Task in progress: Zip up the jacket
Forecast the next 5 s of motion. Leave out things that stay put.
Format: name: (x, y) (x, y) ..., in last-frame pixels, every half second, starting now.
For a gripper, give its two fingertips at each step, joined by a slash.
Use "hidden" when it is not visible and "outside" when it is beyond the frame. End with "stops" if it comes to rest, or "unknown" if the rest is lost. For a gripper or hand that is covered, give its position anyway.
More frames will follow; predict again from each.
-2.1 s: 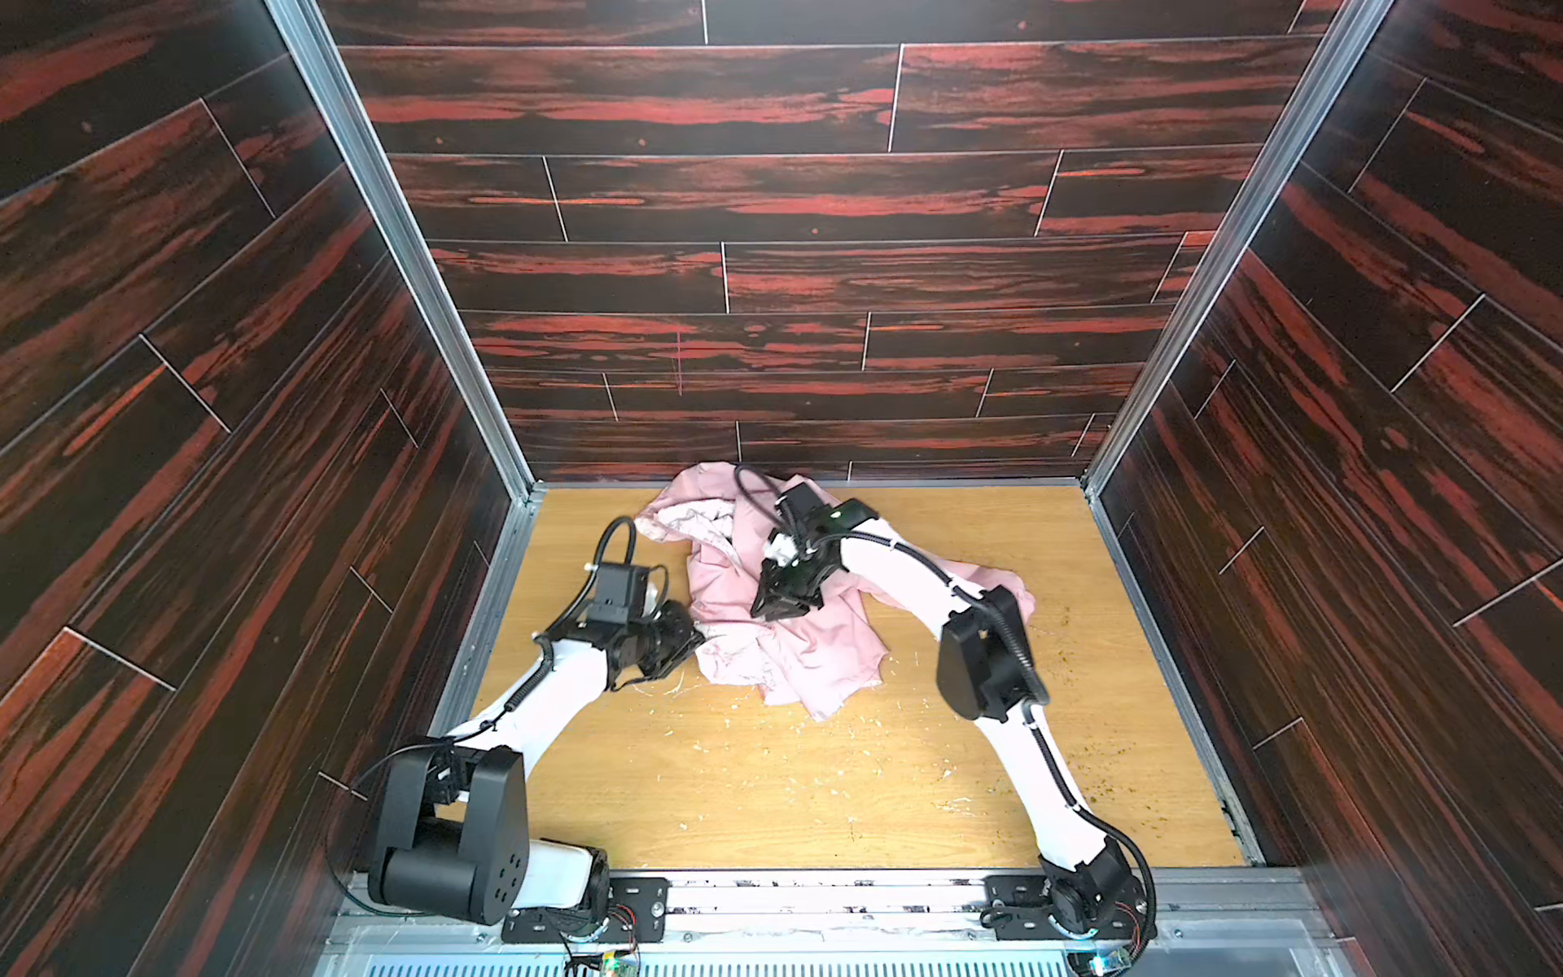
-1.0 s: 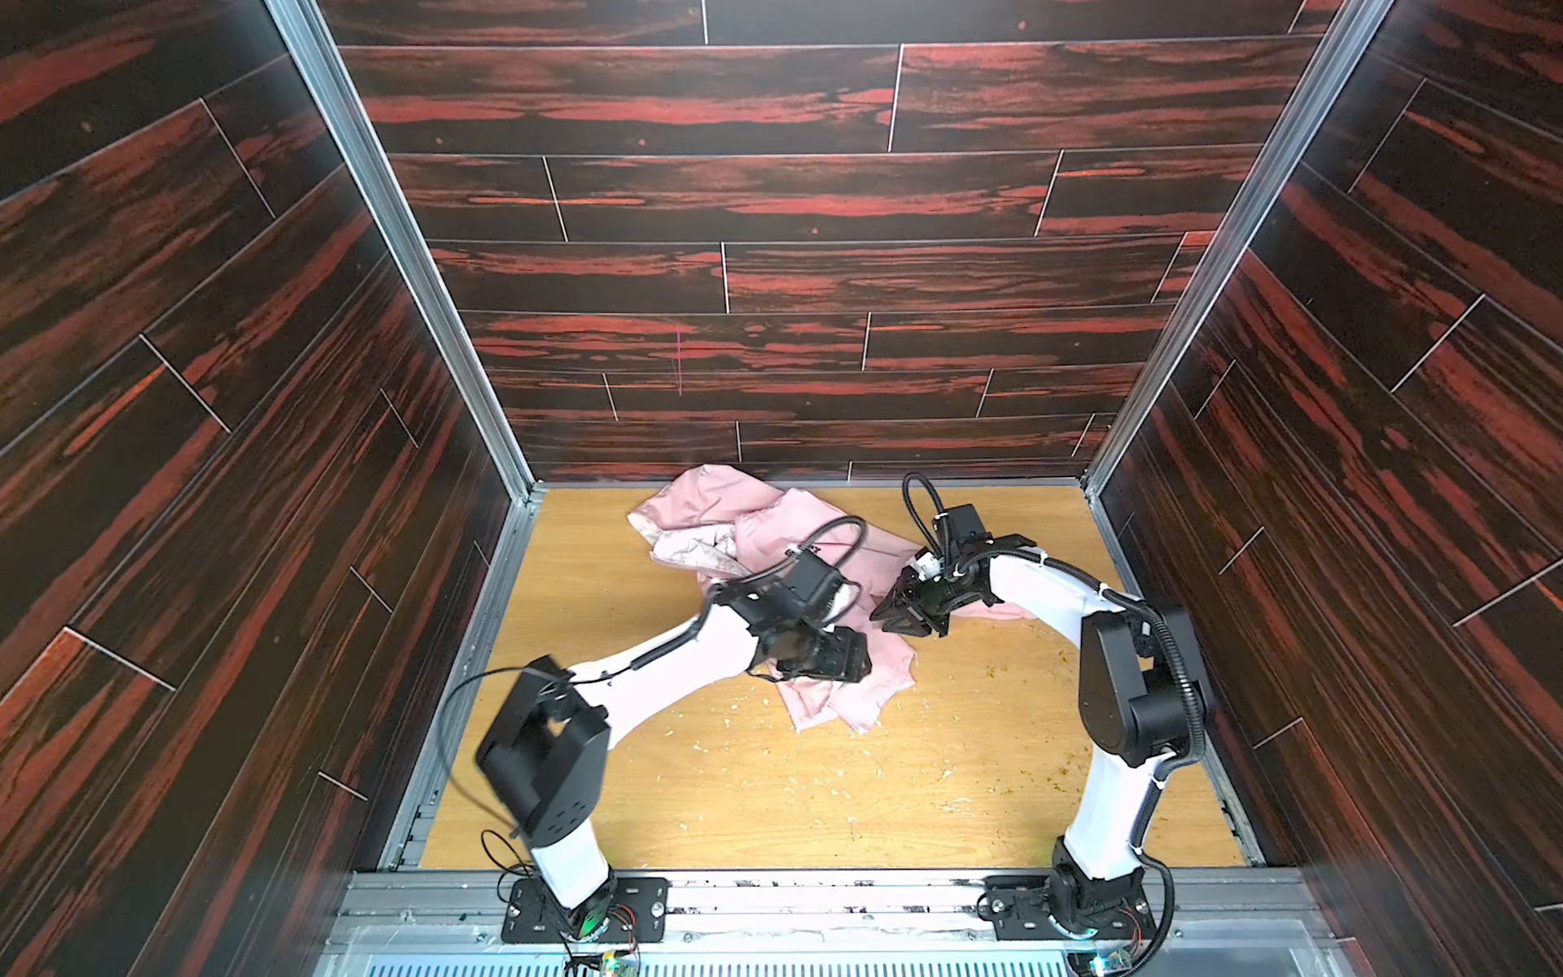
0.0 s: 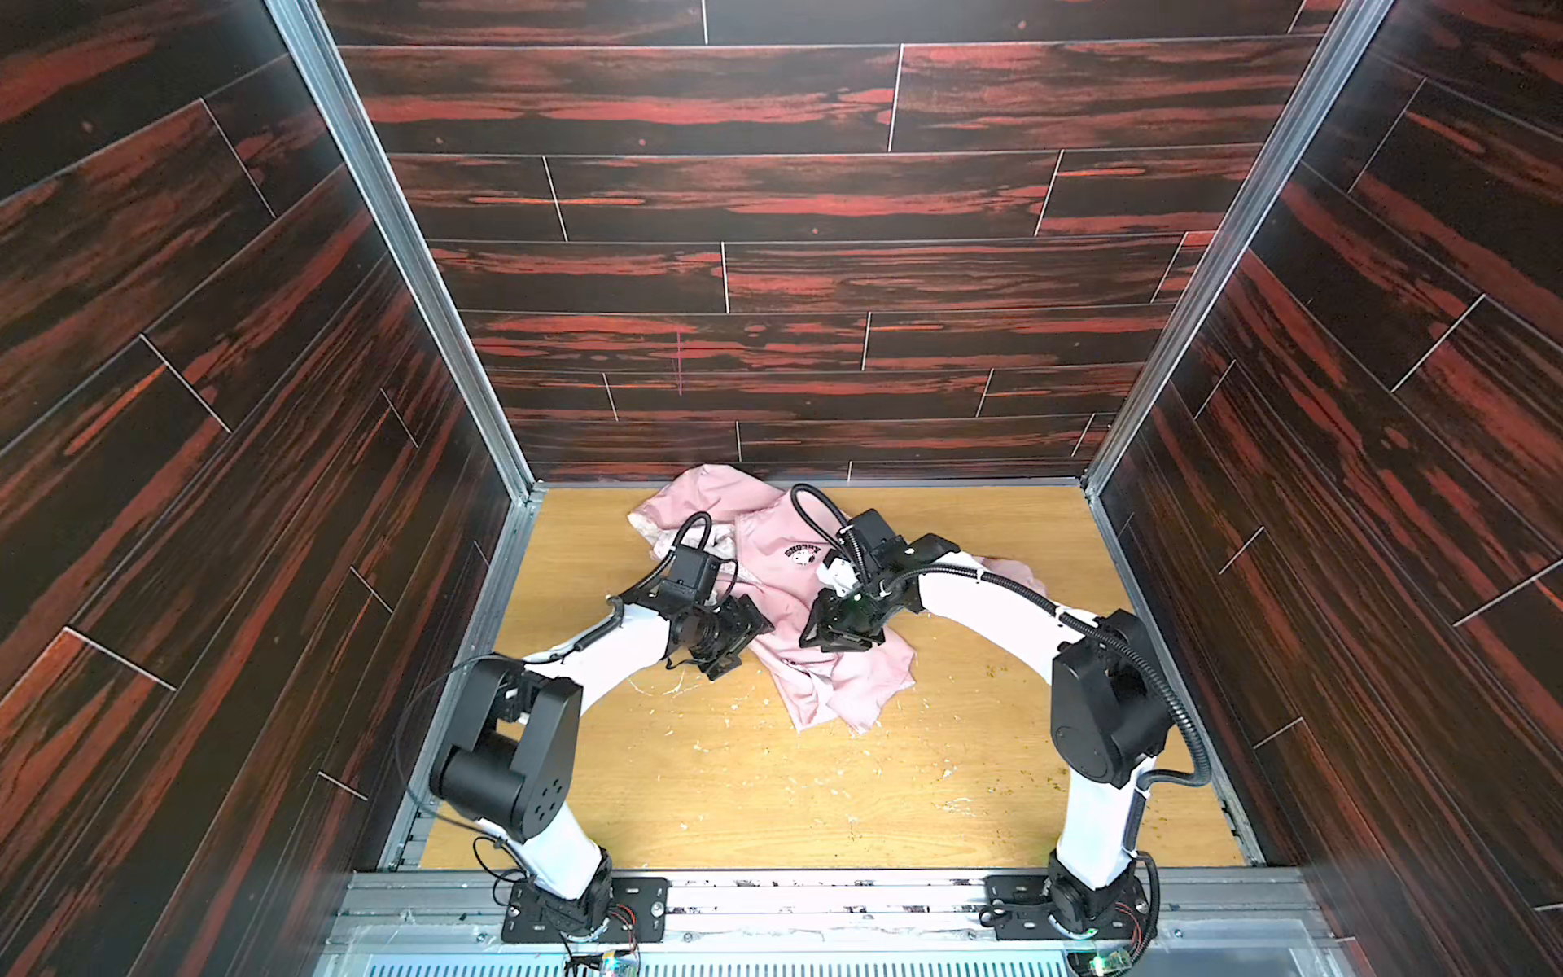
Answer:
pink jacket: (823, 579) (823, 579) (823, 579) (816, 581) (779, 586) (777, 588) (774, 590) (772, 591) (772, 591) (787, 585) (791, 584)
robot's left gripper: (742, 661)/(774, 629) (752, 657)/(770, 635) (754, 653)/(768, 636) (735, 639)/(737, 637) (698, 601)/(700, 599) (670, 618)/(693, 592) (684, 688)/(713, 660) (692, 674)/(722, 650) (694, 643)/(697, 641) (664, 612)/(669, 610) (648, 642)/(682, 622)
robot's right gripper: (801, 644)/(821, 649) (788, 658)/(810, 654) (793, 665)/(805, 662) (805, 658)/(806, 658) (778, 683)/(778, 683) (773, 705)/(792, 700) (744, 616)/(762, 619) (743, 624)/(761, 627) (738, 607)/(739, 607) (761, 504)/(762, 505) (771, 528)/(771, 529)

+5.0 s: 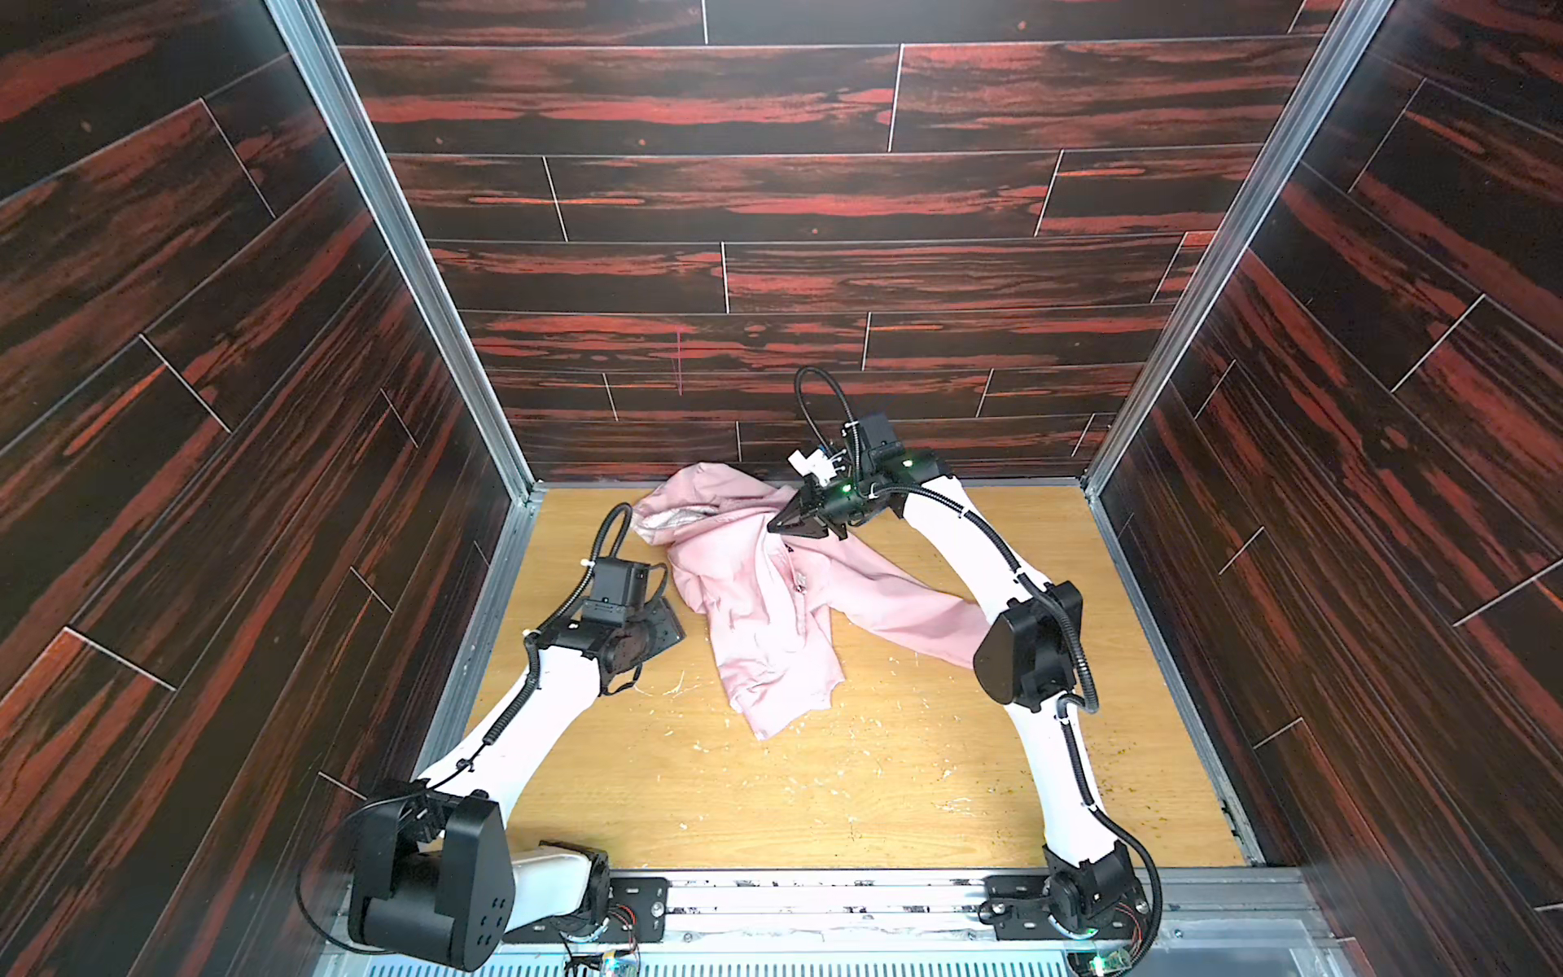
robot's left gripper: (645, 641)/(677, 622) (712, 644)/(751, 629) (769, 610)/(809, 606) (783, 626)/(790, 625) (764, 621)/(795, 618) (761, 654)/(800, 644) (794, 657)/(819, 629) (791, 661)/(816, 633) (783, 667)/(810, 638) (779, 664)/(806, 635) (787, 657)/(813, 626)
robot's right gripper: (771, 527)/(771, 527) (815, 527)/(817, 528) (824, 545)/(842, 552) (844, 605)/(864, 610) (852, 587)/(872, 593) (875, 598)/(896, 606) (861, 562)/(878, 569) (851, 566)/(868, 572) (841, 582)/(859, 589) (828, 582)/(842, 589) (833, 605)/(837, 609)

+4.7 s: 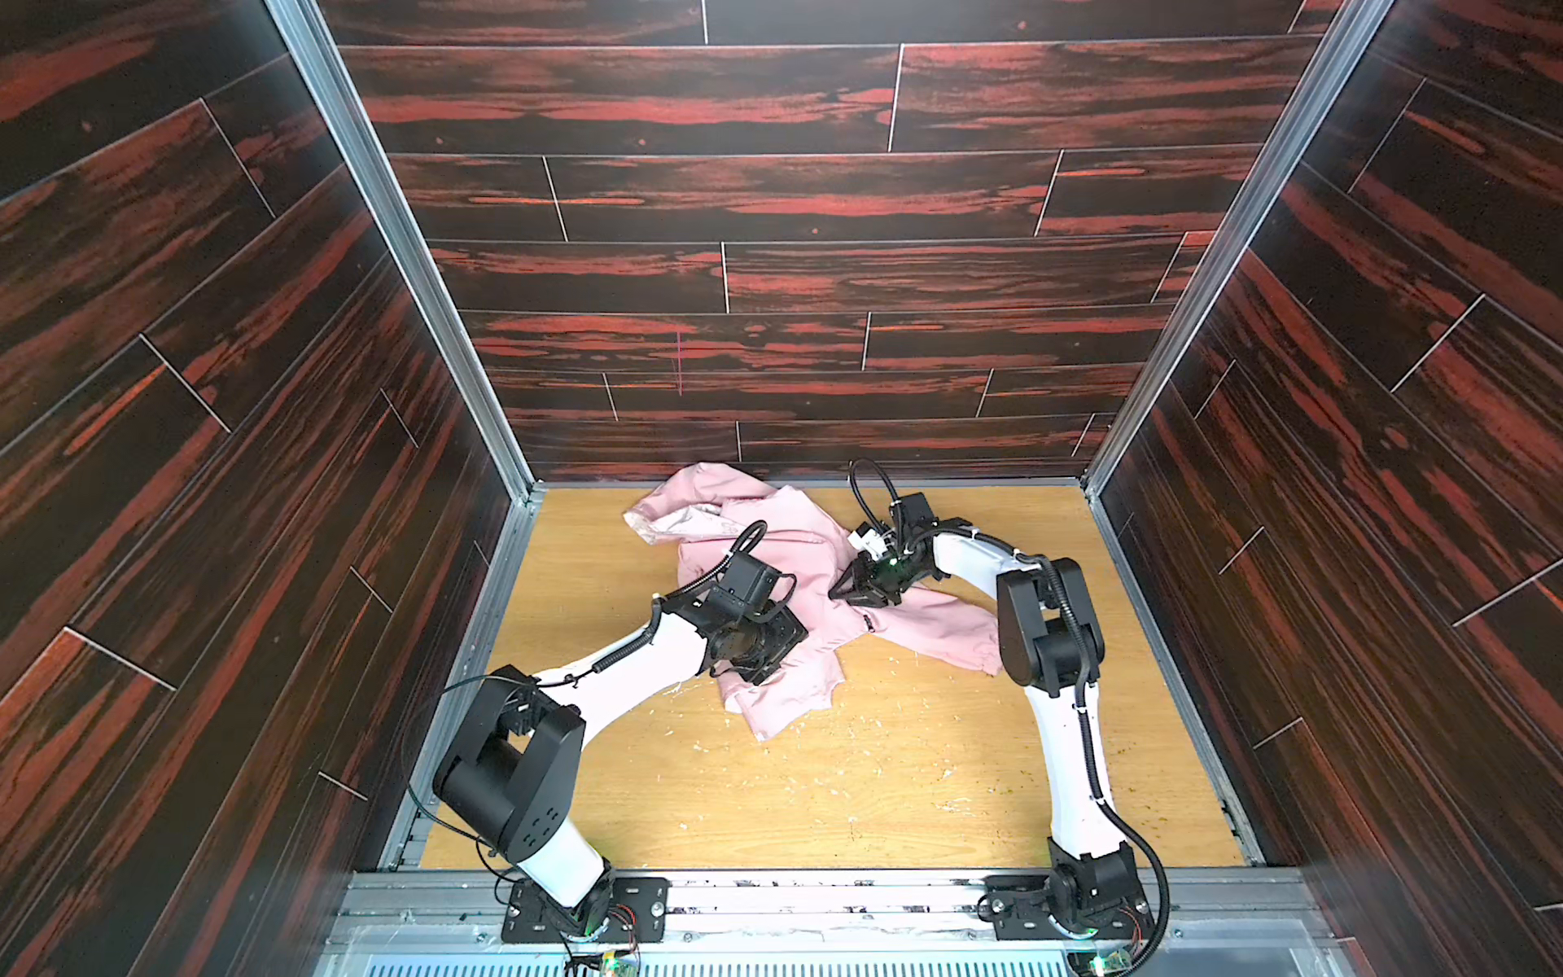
robot's left gripper: (779, 664)/(806, 635) (798, 656)/(822, 623) (845, 643)/(860, 607) (857, 645)/(871, 609) (851, 632)/(865, 599) (835, 618)/(848, 590) (836, 617)/(844, 603) (838, 609)/(841, 603) (841, 606)/(842, 604) (825, 594)/(826, 592) (825, 585)/(826, 583)
robot's right gripper: (830, 595)/(840, 601) (832, 597)/(833, 598) (822, 601)/(823, 602) (824, 589)/(826, 590) (823, 575)/(824, 576) (824, 578)/(824, 580) (826, 580)/(827, 582) (828, 580)/(829, 582) (830, 569)/(844, 582) (862, 518)/(899, 538) (855, 553)/(869, 565)

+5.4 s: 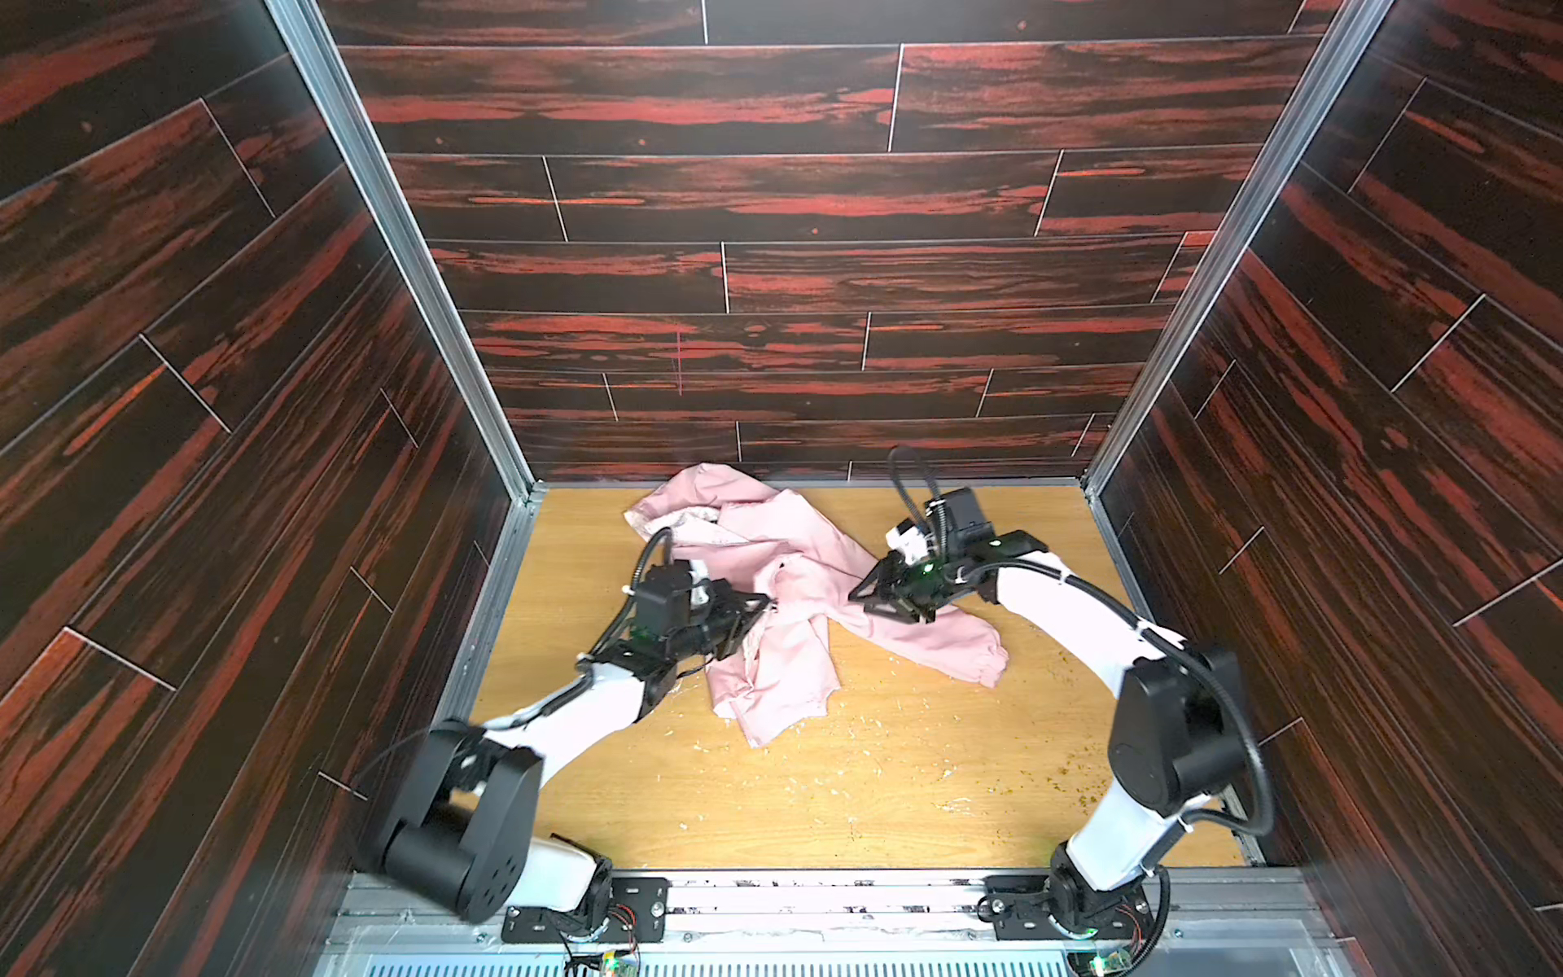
robot's left gripper: (769, 602)/(770, 600) (707, 663)/(708, 661) (699, 665)/(700, 663) (712, 657)/(713, 655) (710, 659)/(711, 657) (708, 659)/(709, 657) (699, 657)/(700, 655) (703, 646)/(704, 644) (714, 639)/(715, 637) stops
robot's right gripper: (849, 598)/(863, 609) (820, 673)/(840, 680) (821, 681)/(839, 686) (846, 646)/(847, 646) (821, 653)/(838, 658) (825, 682)/(840, 684) (840, 650)/(840, 650) (893, 574)/(893, 574) (885, 603)/(908, 617) (894, 662)/(916, 679) (880, 676)/(901, 693)

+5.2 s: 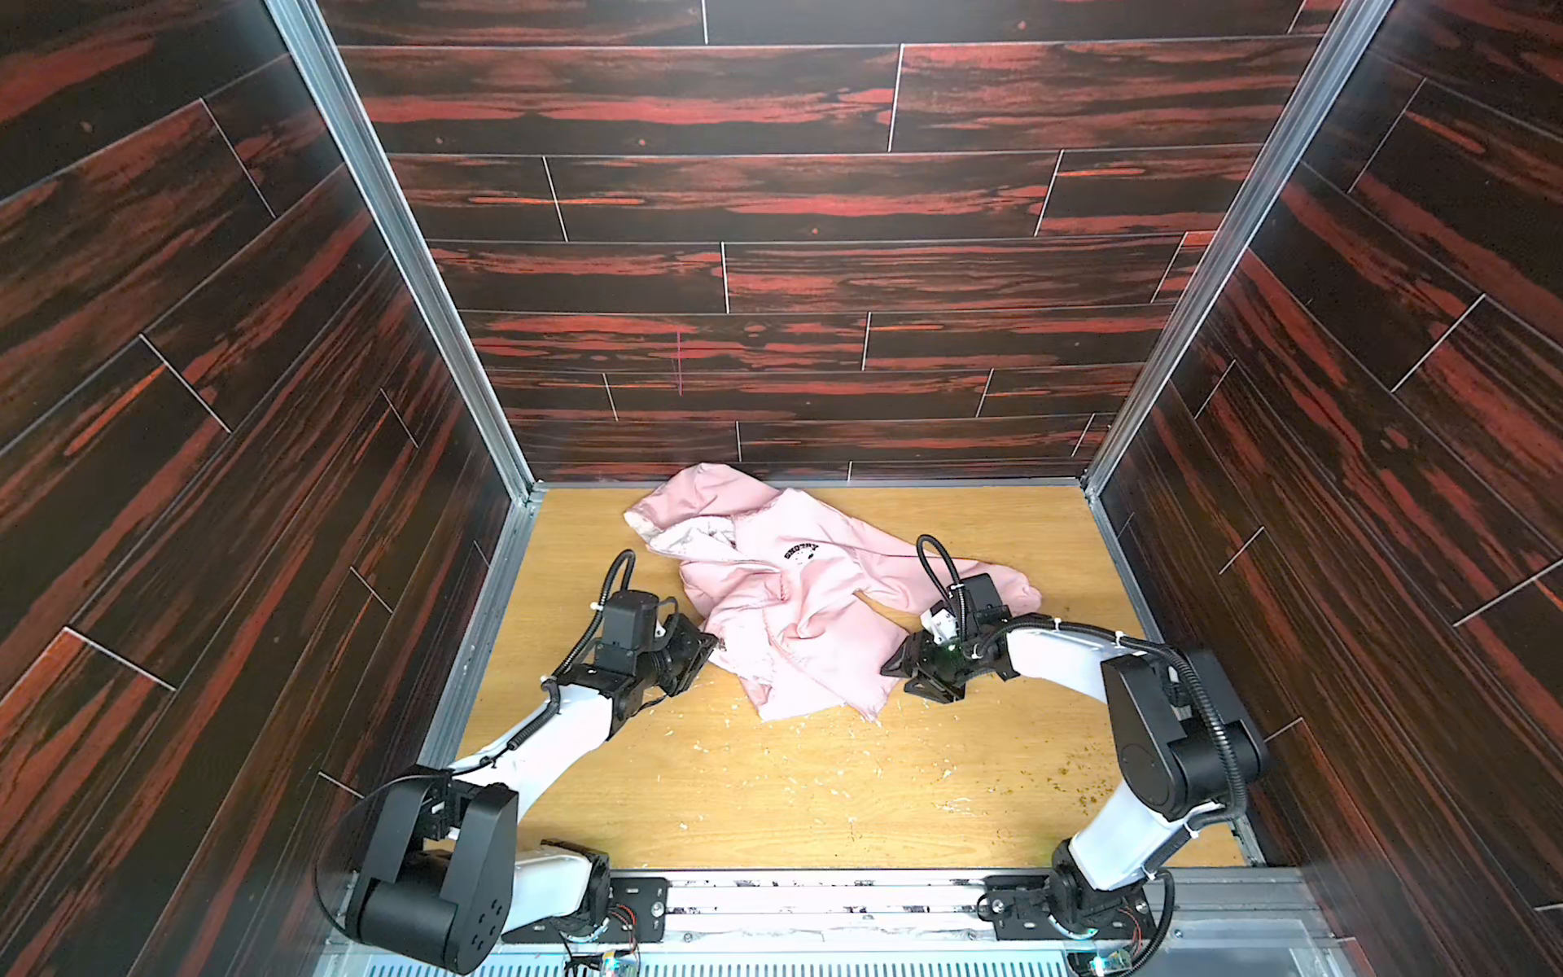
robot's left gripper: (714, 641)/(715, 639) (713, 642)/(714, 640) (713, 640)/(714, 638) (713, 640)/(714, 638) (712, 639)/(713, 637) (712, 639)/(713, 637) (712, 639)/(713, 637) (712, 639)/(713, 637) (712, 639)/(713, 637) (714, 640)/(715, 637) (709, 598)/(710, 596)
robot's right gripper: (882, 672)/(904, 688) (871, 658)/(889, 672) (856, 690)/(869, 700) (829, 699)/(841, 704) (824, 720)/(835, 724) (823, 719)/(830, 721) (823, 720)/(829, 722) (822, 720)/(830, 722) (827, 721)/(834, 723) (829, 719)/(833, 720) (815, 671)/(815, 671)

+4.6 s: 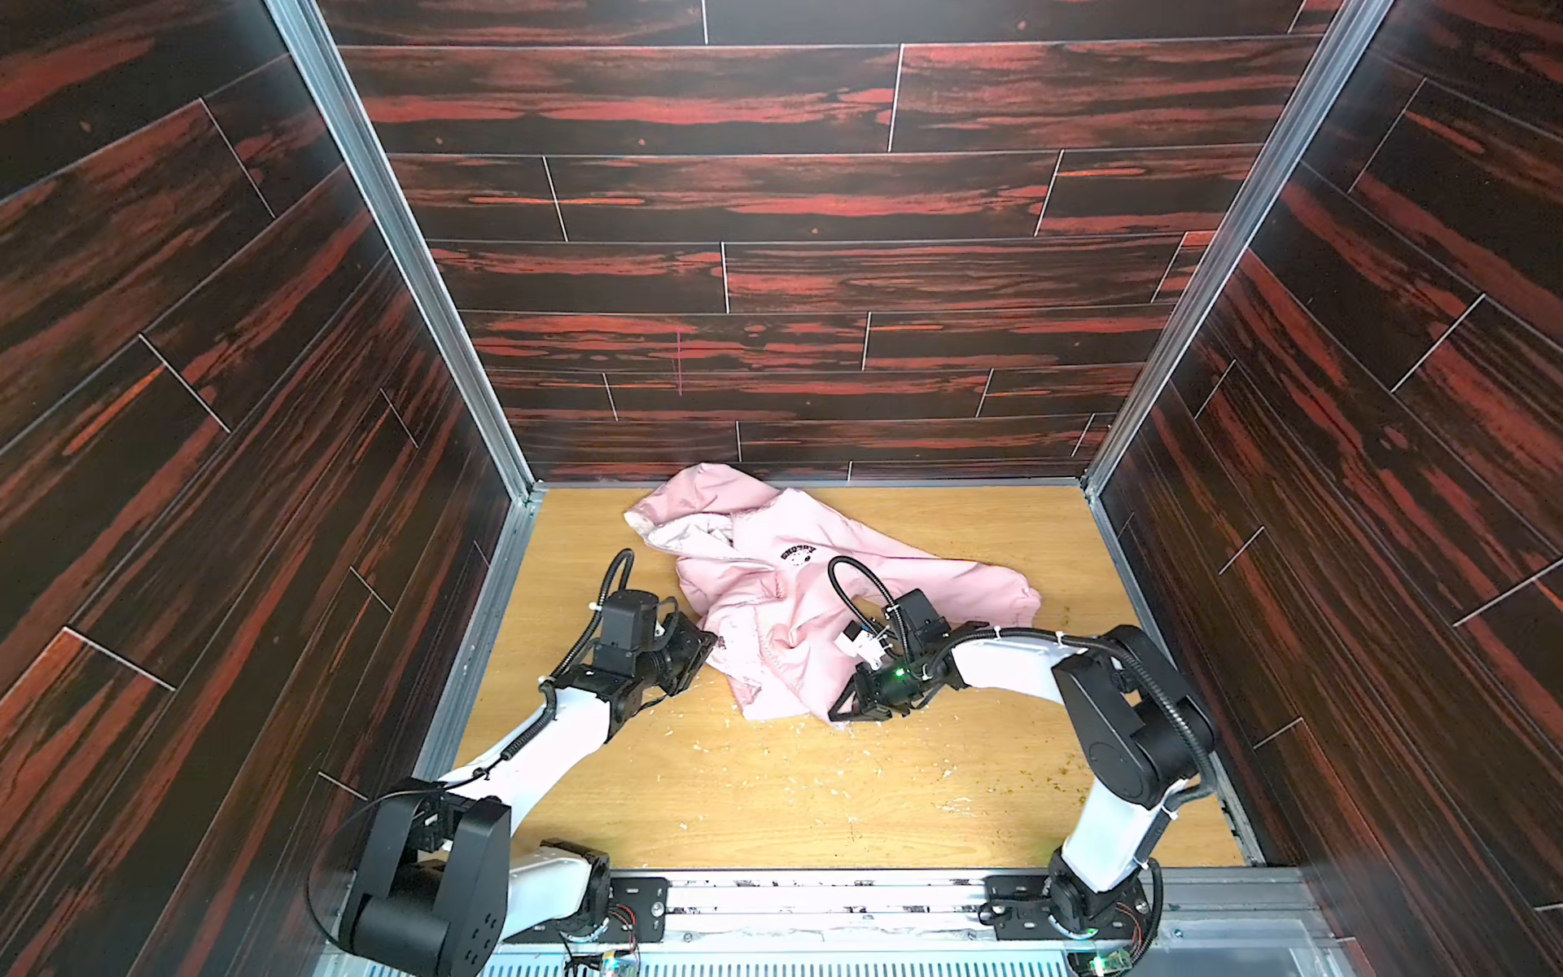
pink jacket: (801, 591) (804, 583) (806, 575) (809, 567) (812, 557) (816, 547) stops
robot's left gripper: (714, 640)/(715, 638) (704, 576)/(706, 574) (683, 469)/(685, 467) (704, 492)/(706, 490) (752, 469)/(753, 468) (760, 459)/(760, 458) (757, 455)/(758, 454) (755, 451)/(755, 450) (754, 448)/(754, 447) (762, 436)/(763, 436) (758, 430)/(758, 429)
robot's right gripper: (830, 718)/(832, 718) (809, 642)/(810, 642) (838, 493)/(838, 493) (822, 475)/(823, 475) (785, 484)/(786, 484) (789, 433)/(789, 434) (775, 426)/(776, 426) stops

